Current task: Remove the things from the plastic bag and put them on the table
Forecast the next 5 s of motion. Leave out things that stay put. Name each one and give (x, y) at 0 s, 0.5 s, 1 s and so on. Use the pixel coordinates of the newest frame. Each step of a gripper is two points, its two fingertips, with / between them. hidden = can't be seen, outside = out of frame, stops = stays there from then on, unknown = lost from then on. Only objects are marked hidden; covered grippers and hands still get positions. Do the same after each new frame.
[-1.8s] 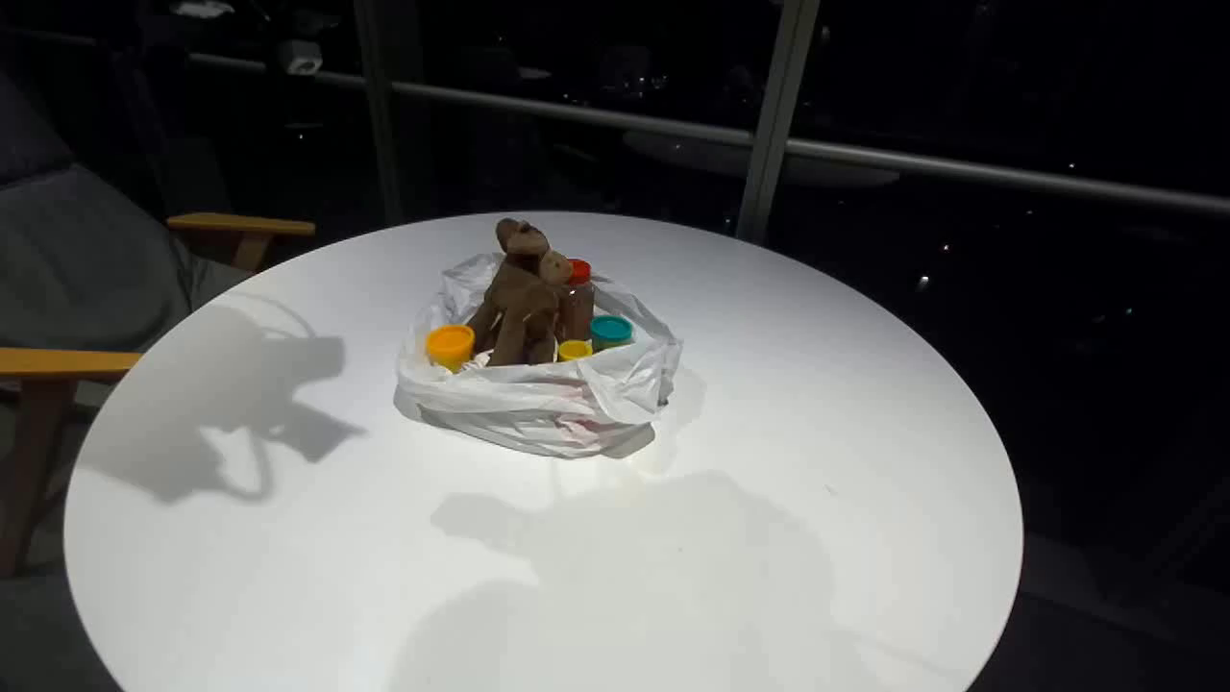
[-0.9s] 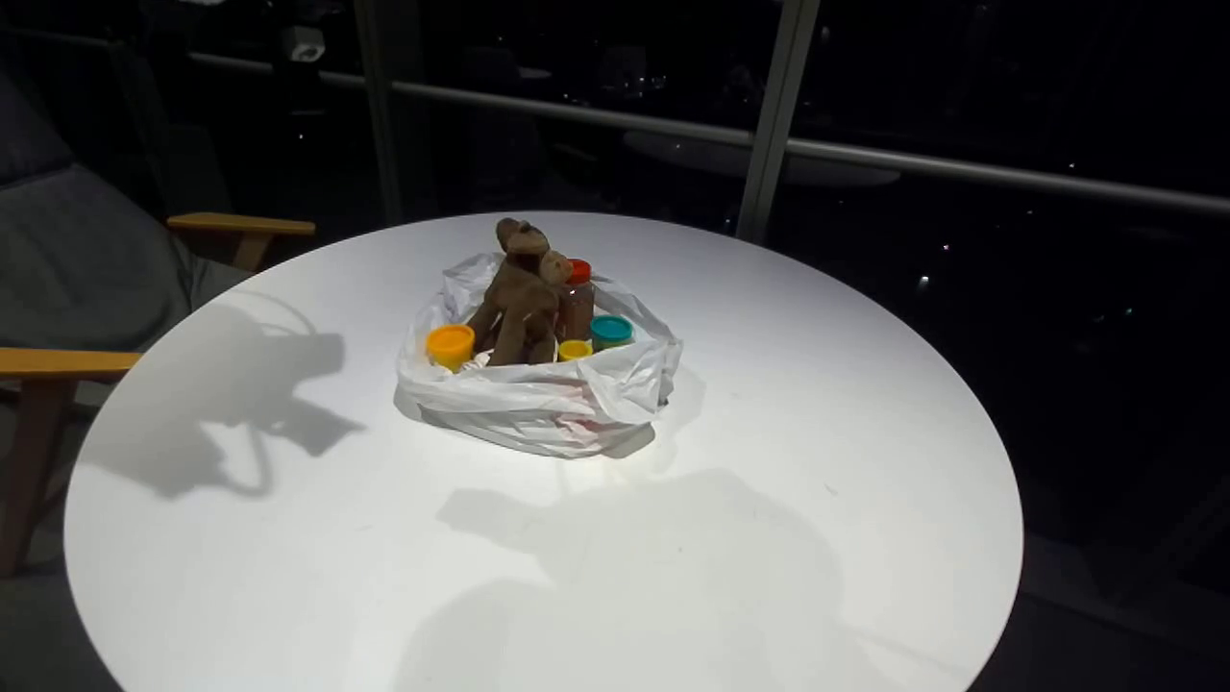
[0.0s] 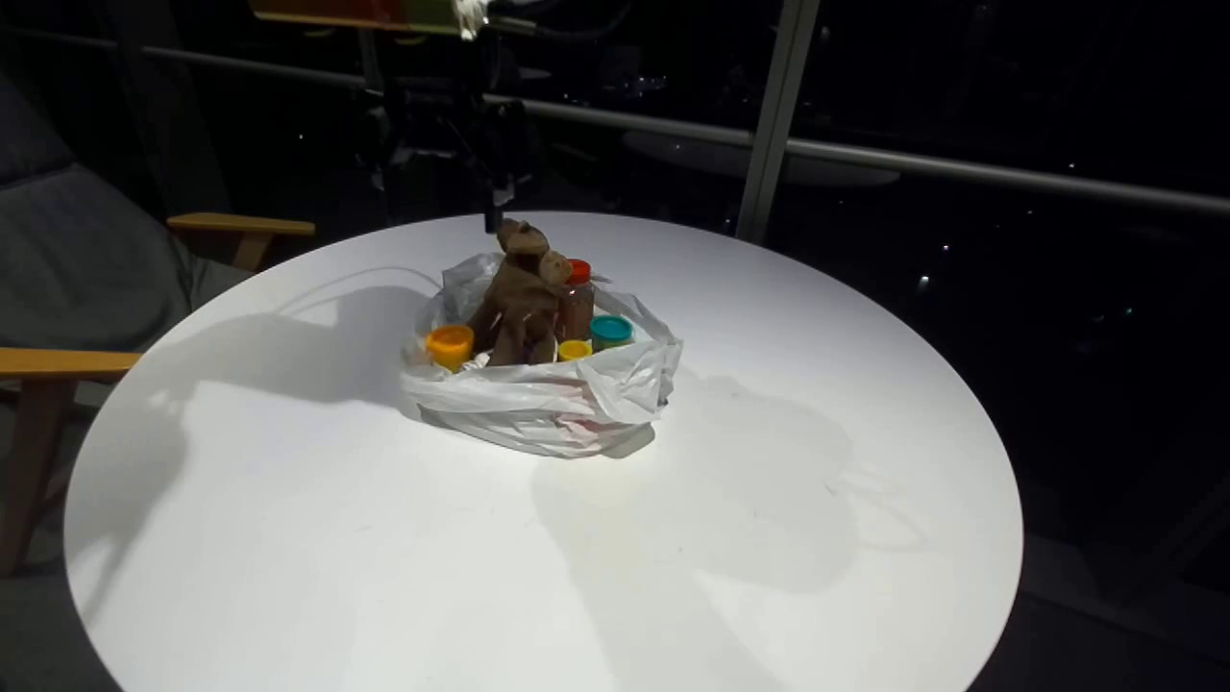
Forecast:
brown plush moose: (523, 300) (523, 300) (523, 303) (523, 307) (533, 284) (549, 336) (567, 399) (617, 457) (716, 512) (752, 543) (753, 550)
gripper: (495, 231)/(406, 219) (544, 288)/(468, 276) (574, 285)/(501, 283) (548, 306)/(508, 305) (541, 276)/(535, 276) (567, 279)/(561, 276) (586, 381)/(581, 374) (642, 457)/(638, 449) (703, 411)/(664, 362) (655, 275)/(594, 236) (529, 235)/(482, 207)

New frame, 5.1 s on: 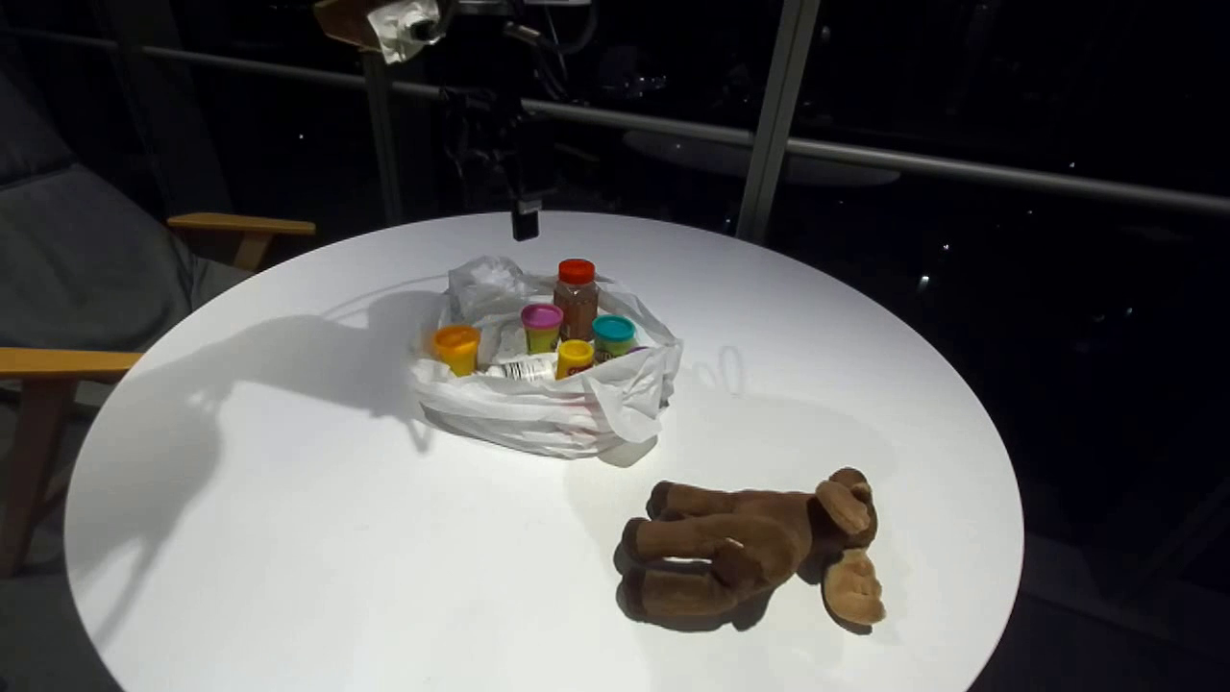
spice jar with red lid: (575, 304) (575, 304) (575, 304) (575, 304) (575, 301) (578, 278) (555, 234) (434, 205) (389, 259) (393, 287) (396, 284)
gripper: (528, 237)/(482, 210) (563, 252)/(514, 231) (592, 264)/(538, 248) (610, 271)/(557, 252) (601, 283)/(555, 263) (594, 290)/(571, 278) (580, 205)/(557, 196) (433, 160)/(410, 155) (391, 256)/(370, 249) (407, 260)/(381, 248) (457, 181)/(408, 165)

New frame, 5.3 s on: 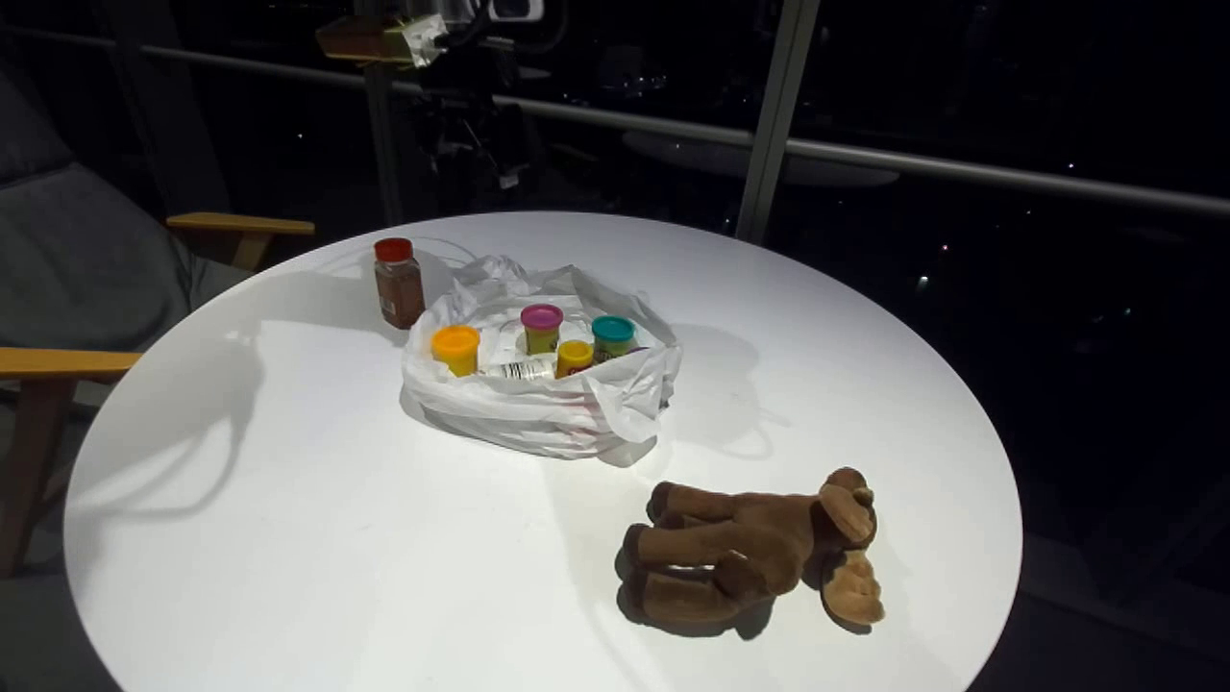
Play-Doh tub with magenta lid: (542, 329) (542, 329) (542, 329) (542, 329) (546, 300) (478, 266) (371, 291) (329, 332) stops
gripper: (506, 207)/(454, 194) (560, 309)/(508, 288) (567, 326)/(518, 301) (561, 331)/(529, 313) (561, 316)/(536, 303) (519, 230)/(492, 222) (368, 283)/(340, 274) (346, 329)/(315, 314) (388, 287)/(340, 261) (454, 286)/(413, 257) (476, 333)/(449, 294)

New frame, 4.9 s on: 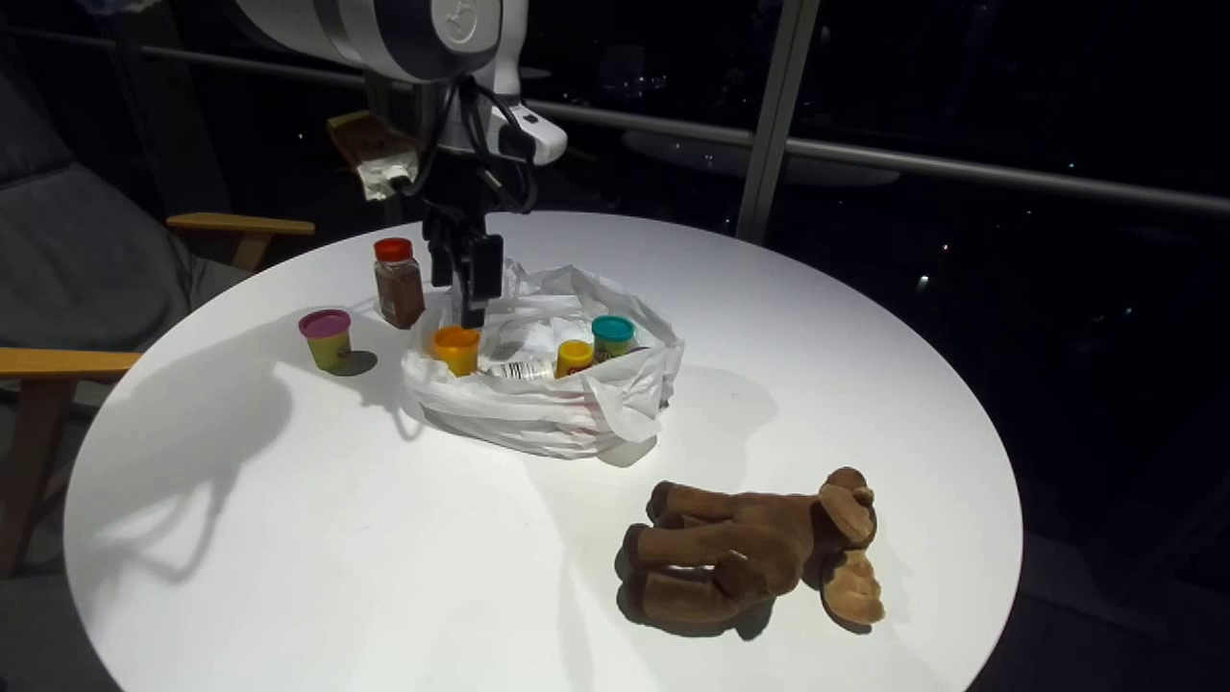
Play-Doh tub with light orange lid: (455, 352) (455, 352) (454, 351) (455, 350) (458, 350) (461, 350) (461, 350) (461, 350) (465, 342) (451, 302) (392, 223)
gripper: (474, 326)/(444, 288) (474, 356)/(452, 314) (475, 362)/(462, 329) (492, 317)/(490, 312) (494, 249)/(490, 242) (465, 313)/(448, 281) (464, 347)/(444, 308) (473, 352)/(454, 312) (470, 363)/(460, 339) (495, 302)/(485, 283) (406, 231)/(393, 212)

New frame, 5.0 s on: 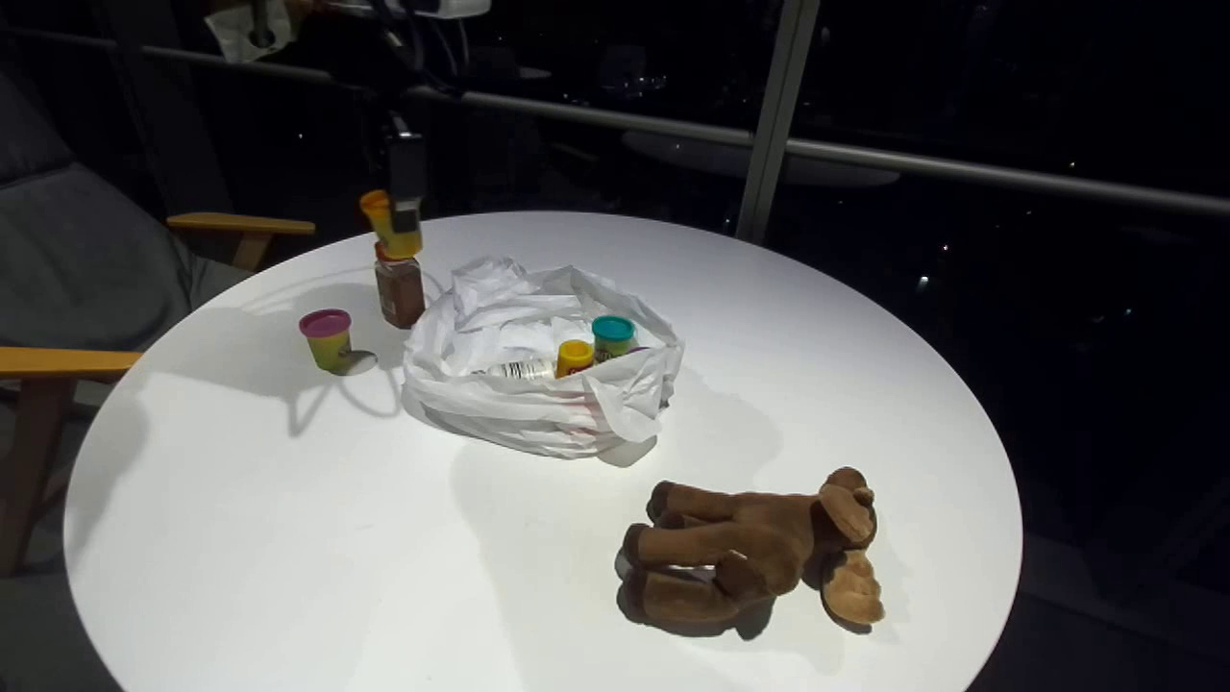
Play-Doh tub with light orange lid: (392, 223) (307, 313) (311, 374) stops
Play-Doh tub with red-orange lid: (575, 367) (575, 367) (575, 367) (575, 367) (575, 367) (575, 367) (577, 367) (581, 367) (573, 309) (474, 278) (359, 349)
gripper: (406, 231)/(393, 212) (312, 356)/(299, 336) (343, 380)/(314, 347) (451, 269)/(396, 249) (545, 309)/(480, 290) (587, 364)/(528, 337) (599, 371)/(548, 343) (594, 373)/(573, 362) (605, 309)/(583, 298) (486, 234)/(465, 227) (363, 363)/(345, 352)

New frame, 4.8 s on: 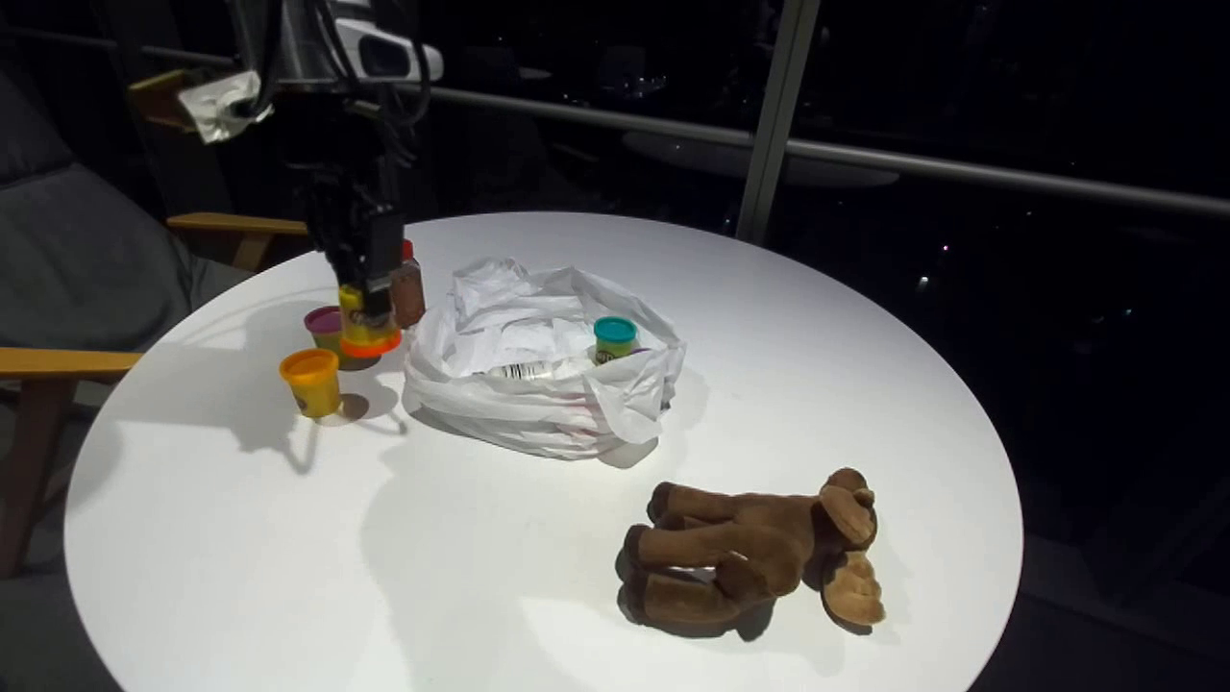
Play-Doh tub with red-orange lid: (367, 321) (348, 392) (336, 434) stops
Play-Doh tub with teal lid: (613, 340) (613, 340) (613, 340) (613, 340) (613, 340) (613, 340) (613, 340) (615, 342) (617, 342) (619, 317) (541, 265)
gripper: (381, 310)/(362, 301) (351, 421)/(334, 407) (401, 361)/(363, 332) (552, 232)/(500, 205) (596, 314)/(554, 277) (641, 350)/(604, 313) (644, 335)/(610, 299) (635, 347)/(602, 310) (628, 354)/(610, 333) (634, 329)/(618, 310) (562, 265)/(543, 245)

